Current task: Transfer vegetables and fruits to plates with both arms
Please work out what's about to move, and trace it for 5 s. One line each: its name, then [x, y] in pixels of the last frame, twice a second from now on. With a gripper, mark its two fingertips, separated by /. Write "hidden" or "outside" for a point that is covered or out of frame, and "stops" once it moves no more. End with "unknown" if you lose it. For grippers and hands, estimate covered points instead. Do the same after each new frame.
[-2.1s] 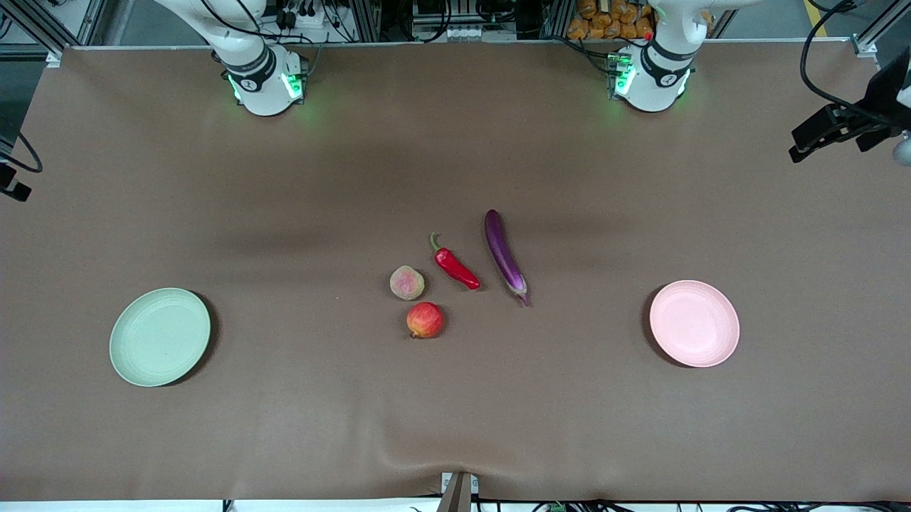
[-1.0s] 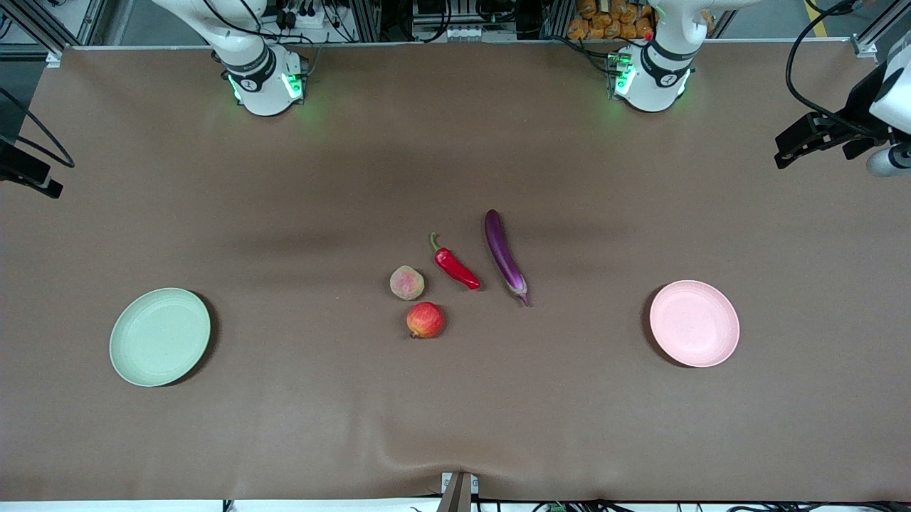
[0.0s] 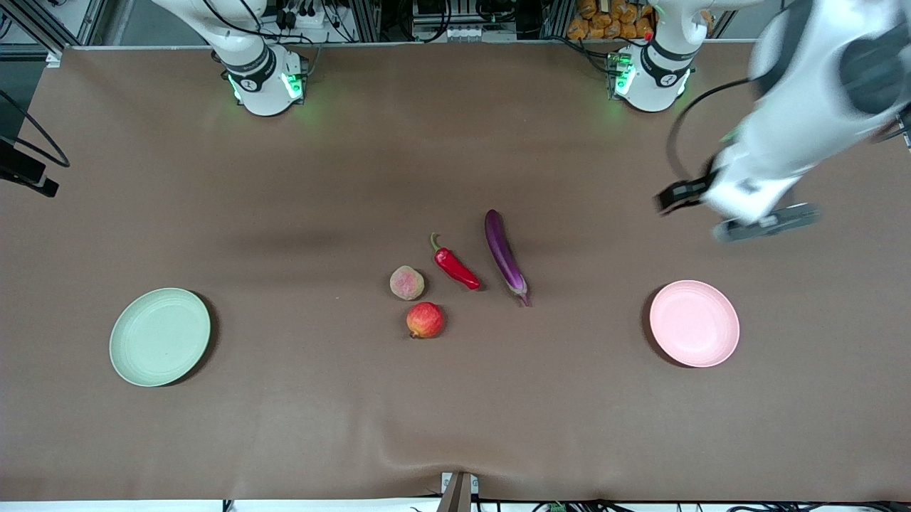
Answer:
purple eggplant: [505, 257] [505, 257] [505, 257] [505, 257] [505, 257] [528, 269] [599, 287] [663, 290] [717, 290] [719, 294] [718, 298]
robot's left gripper: [667, 211]/[717, 200] [539, 246]/[579, 230] [498, 258]/[532, 241] [489, 264]/[519, 247] [492, 263]/[512, 251] [516, 277]/[529, 270] [590, 289]/[604, 284] [655, 292]/[671, 288] [707, 290]/[723, 289] [710, 292]/[725, 292] [709, 297]/[724, 298]
robot's right gripper: outside/[54, 191] outside/[54, 191] outside/[51, 191] outside/[51, 191] outside/[50, 190] outside/[50, 190] [11, 192]/[69, 194] [163, 256]/[211, 248] [293, 292]/[332, 294] [362, 280]/[399, 289] [386, 275]/[420, 286]

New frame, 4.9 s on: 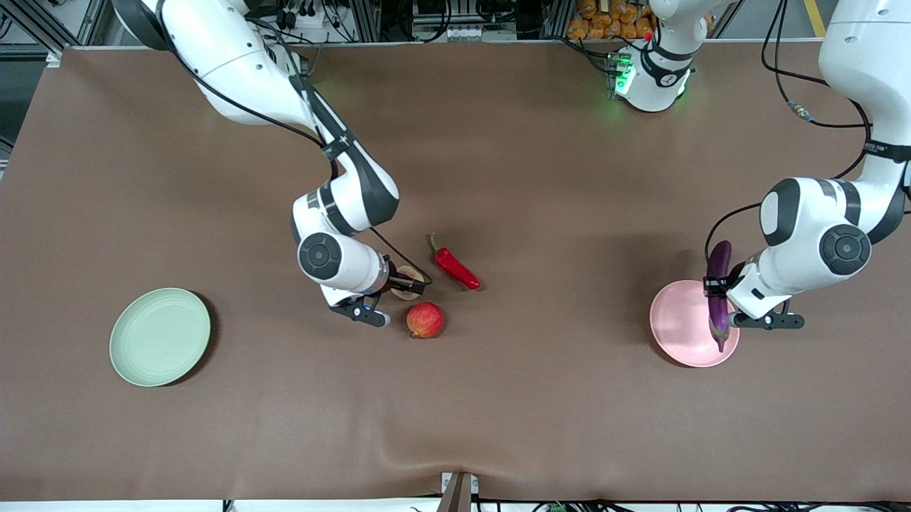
pale pink-green peach: [407, 283] [405, 283] [363, 283] [305, 290] [238, 301] [171, 312] [152, 315] stops
robot's left gripper: [708, 294]/[723, 294] [706, 303]/[721, 303] [700, 306]/[722, 305] [698, 313]/[738, 311] [657, 301]/[697, 293] [611, 291]/[650, 279] [526, 273]/[565, 258] [486, 275]/[520, 257] [462, 277]/[494, 257] [448, 281]/[477, 259] [445, 282]/[473, 261]
robot's right gripper: [382, 276]/[416, 287] [393, 276]/[420, 285] [366, 274]/[394, 284] [265, 288]/[294, 295] [156, 299]/[187, 299] [120, 305]/[150, 304] [138, 312]/[166, 311] [129, 316]/[165, 313] [115, 306]/[152, 302] [123, 310]/[162, 303] [156, 307]/[197, 304]

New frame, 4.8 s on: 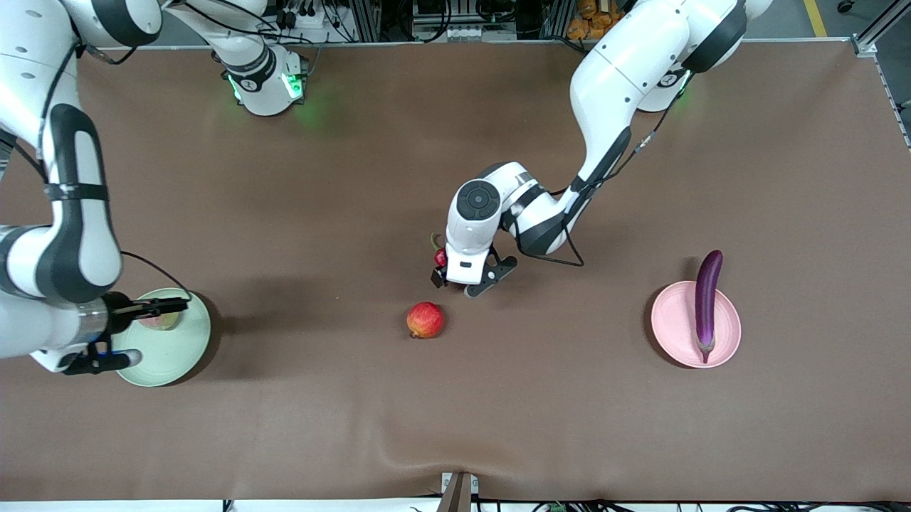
red chili pepper: [454, 266] [458, 267] [529, 280] [599, 294] [663, 306] [694, 316] [690, 320] [684, 323] [678, 326] stops
red pomegranate: [424, 320] [424, 320] [424, 320] [424, 320] [424, 320] [424, 320] [419, 322] [334, 324] [248, 327] [176, 332] [171, 353]
robot's left gripper: [445, 282]/[473, 261] [449, 280]/[466, 268] [498, 317]/[507, 310] [580, 317]/[592, 311] [654, 320]/[667, 317] [687, 329]/[700, 327] [683, 333]/[695, 331] [679, 333]/[690, 331] [677, 340]/[711, 334] [720, 337]/[768, 330] [750, 285]/[804, 276]
robot's right gripper: [143, 309]/[182, 304] [185, 302]/[225, 305] [250, 290]/[288, 303] [316, 307]/[348, 329] [381, 309]/[409, 334] [405, 304]/[431, 329] [412, 310]/[431, 329] [362, 313]/[386, 330] [236, 324]/[264, 327] [155, 331]/[184, 328] [150, 343]/[187, 339]

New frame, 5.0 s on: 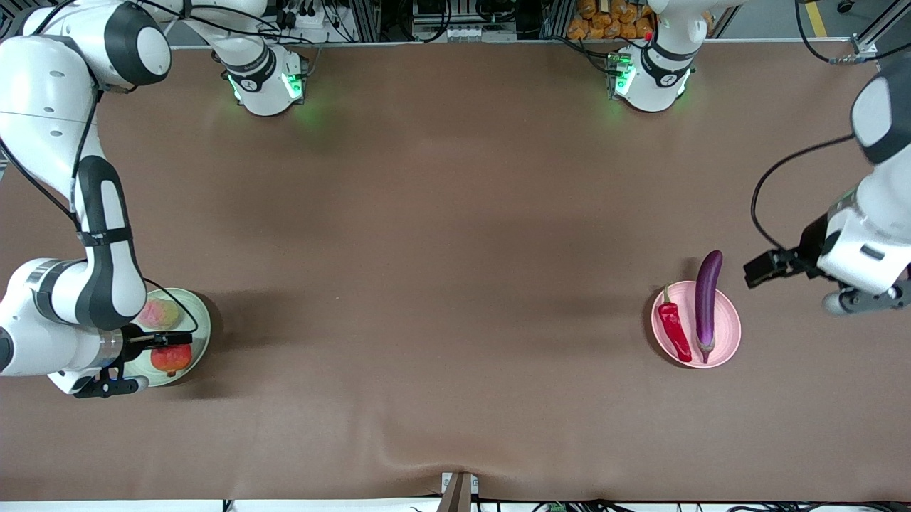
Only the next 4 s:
robot's left gripper: [751, 283]/[805, 274] [780, 217]/[836, 207] [776, 185]/[832, 178] [768, 179]/[824, 173] [760, 177]/[816, 171] [756, 174]/[812, 170] [755, 169]/[812, 165] [751, 163]/[810, 159] [759, 156]/[821, 151]
robot's right gripper: [149, 343]/[187, 339] [150, 336]/[190, 328] [88, 312]/[140, 300] [93, 304]/[146, 291] [80, 297]/[138, 284] [33, 240]/[95, 230] outside/[59, 183] [10, 178]/[73, 171] [10, 182]/[74, 175]

